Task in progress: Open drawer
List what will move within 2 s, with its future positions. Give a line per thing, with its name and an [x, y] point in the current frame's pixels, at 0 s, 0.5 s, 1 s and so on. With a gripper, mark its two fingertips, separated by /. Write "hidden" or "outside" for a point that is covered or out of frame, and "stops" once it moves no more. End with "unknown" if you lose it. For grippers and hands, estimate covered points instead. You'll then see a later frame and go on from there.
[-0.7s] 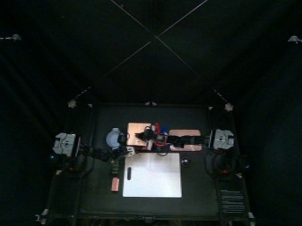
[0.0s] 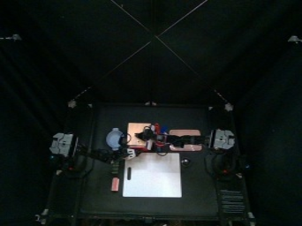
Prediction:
wooden drawer with red front: [139, 141] [139, 143] [139, 146] [140, 150] [142, 155]
toy carrot: hidden [140, 145] [140, 148] [141, 150] [143, 156]
robot's left gripper: [140, 153]/[144, 153] [140, 159]/[144, 159] [140, 163]/[144, 163] [142, 165]/[146, 166] [142, 171]/[146, 171]

